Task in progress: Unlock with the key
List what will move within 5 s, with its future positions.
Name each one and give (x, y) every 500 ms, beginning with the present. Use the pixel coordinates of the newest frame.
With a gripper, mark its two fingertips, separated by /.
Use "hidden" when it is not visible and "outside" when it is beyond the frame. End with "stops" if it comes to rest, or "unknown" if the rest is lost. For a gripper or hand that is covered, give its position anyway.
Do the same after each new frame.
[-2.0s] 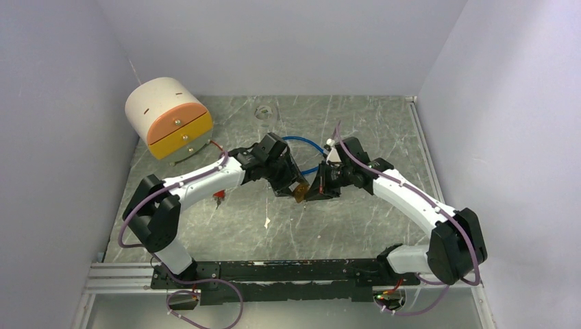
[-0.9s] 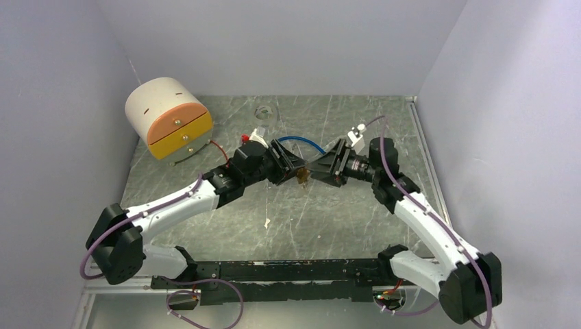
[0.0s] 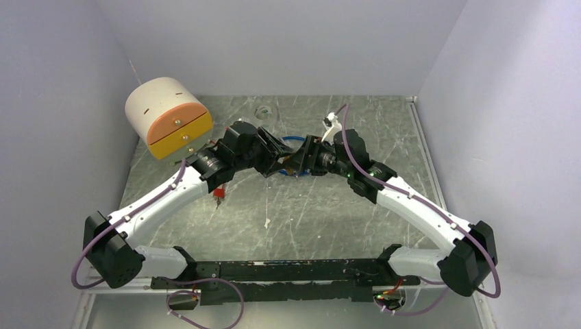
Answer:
brass padlock: (287, 162) (287, 156) (288, 145) (290, 141) (284, 134) (288, 137) (283, 165) (266, 192) (258, 193) stops
robot's left gripper: (285, 164)/(294, 151) (277, 161)/(290, 142) (265, 151)/(276, 142) (284, 128)/(285, 128) (287, 114)/(290, 114) (267, 152)/(283, 154) (241, 181)/(260, 180) (230, 177)/(252, 173) stops
robot's right gripper: (286, 162)/(299, 163) (289, 156)/(291, 156) (294, 146)/(295, 147) (294, 147)/(293, 148) (288, 138)/(286, 141) (291, 138)/(290, 141) (288, 163)/(289, 166) (268, 197)/(270, 199) (256, 198)/(259, 200) (252, 193)/(266, 200) (287, 167)/(308, 171)

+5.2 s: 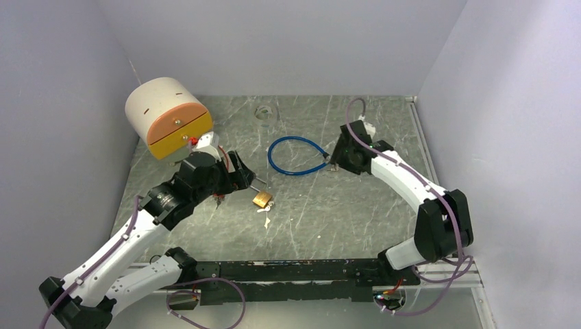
small keys on a ring: (334, 167) (334, 167) (334, 167) (336, 163) hidden (301, 155) (280, 162) (278, 161) (273, 145) (274, 134) (272, 129)
robot's left gripper: (230, 179)/(254, 174) (234, 183)/(258, 180) (235, 183)/(259, 180) (243, 181)/(266, 178) (254, 171)/(275, 163) (273, 168)/(283, 145) (284, 166)/(286, 155) (283, 159)/(283, 159) (274, 141)/(274, 141) (277, 130)/(277, 130) (274, 121)/(275, 120)
robot's right gripper: (332, 162)/(346, 168) (339, 172)/(348, 174) (336, 173)/(345, 174) (337, 166)/(338, 166) (332, 155)/(332, 155) (298, 156)/(298, 156) (281, 161)/(281, 161) (280, 163)/(280, 163) (270, 152)/(283, 150) (266, 143)/(272, 143) (265, 135)/(265, 135)

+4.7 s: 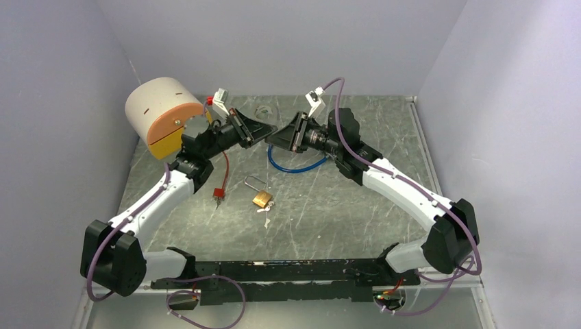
small keys on a ring: (273, 132) (271, 128) (271, 132) (274, 134) (274, 136) (273, 139) (272, 142) (271, 144) (272, 144) (274, 140) (274, 135)
robot's right gripper: (266, 140)/(268, 140) (265, 135)/(265, 135) (270, 141)/(270, 141) (274, 139)/(274, 139) (273, 142)/(273, 142) (272, 143)/(273, 143) (273, 145)/(273, 145) (272, 146)/(273, 146) (282, 132)/(290, 133) (279, 134)/(280, 130) (278, 127)/(277, 125)

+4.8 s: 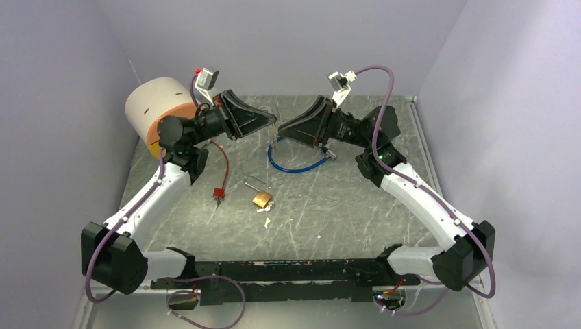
small keys on a ring: (275, 137) (271, 130) (270, 133) (268, 137) (270, 134) (264, 138) (262, 141) (264, 141) (268, 139) (271, 127) (269, 124)
robot's left gripper: (275, 117)/(275, 117) (275, 116)/(275, 116) (273, 114)/(273, 114) (272, 116)/(272, 116) (271, 113)/(271, 117) (250, 120)/(264, 114) (256, 135)/(265, 130) (261, 137)/(261, 137) (266, 134)/(266, 134) (273, 114)/(273, 114) (269, 114)/(269, 115)
robot's right gripper: (279, 130)/(279, 127) (273, 127)/(273, 124) (272, 126)/(272, 124) (269, 127)/(270, 126) (268, 128)/(268, 128) (263, 132)/(264, 132) (263, 140)/(263, 140) (259, 145)/(260, 145) (262, 142)/(274, 141) (283, 121)/(282, 117) (267, 119)/(263, 115)

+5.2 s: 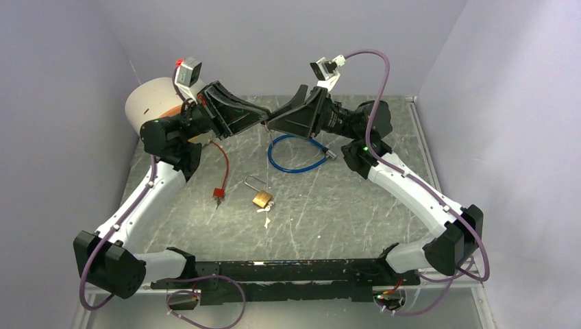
blue cable lock: (300, 154) (300, 154) (300, 154) (300, 154) (300, 154) (300, 154) (288, 164) (285, 166) (283, 165) (275, 162) (269, 154)
small keys on a ring: (267, 125) (268, 126) (279, 128) (313, 152) (340, 174) (350, 183) (347, 185) (347, 185) (346, 186) (334, 187) (313, 185)
robot's left gripper: (268, 112)/(268, 112) (266, 111)/(266, 112) (265, 101)/(265, 112) (271, 131)/(283, 125) (300, 159)/(314, 159) (294, 167)/(308, 169) (267, 177)/(282, 178) (299, 164)/(317, 160) (301, 171)/(315, 169) (304, 173)/(305, 173) (295, 150)/(296, 149)
robot's right gripper: (267, 123)/(261, 119) (266, 122)/(266, 122) (276, 126)/(276, 126) (315, 145)/(315, 145) (346, 170)/(346, 170) (352, 175)/(352, 175) (348, 180)/(348, 180) (348, 181)/(348, 181) (350, 180)/(350, 180) (335, 183)/(335, 183) (311, 184)/(311, 184)

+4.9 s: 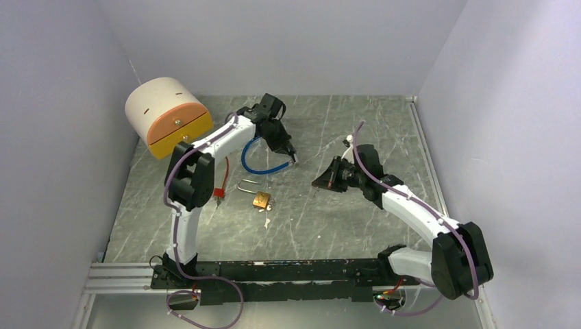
blue cable lock: (268, 154) (275, 156) (278, 157) (278, 157) (276, 157) (273, 156) (285, 148) (289, 145) (288, 145) (289, 141) (296, 129)
small keys on a ring: (314, 187) (309, 177) (308, 171) (308, 171) (307, 169) (302, 163) (304, 160) (306, 158) (306, 157) (305, 152) (303, 140)
robot's left gripper: (293, 153)/(294, 152) (301, 152)/(302, 151) (301, 152)/(302, 151) (301, 151)/(302, 150) (301, 151)/(301, 150) (298, 148)/(298, 147) (301, 140)/(302, 139) (303, 137)/(304, 136) (303, 136)/(303, 135) (299, 137)/(299, 136) (302, 120)/(302, 119)
robot's right gripper: (314, 183)/(314, 183) (306, 172)/(306, 172) (310, 168)/(310, 168) (310, 169)/(310, 169) (309, 166)/(309, 166) (304, 161)/(304, 161) (302, 158)/(308, 162) (310, 156)/(313, 158) (307, 155)/(311, 156) (305, 155)/(305, 155) (304, 140)/(304, 140)

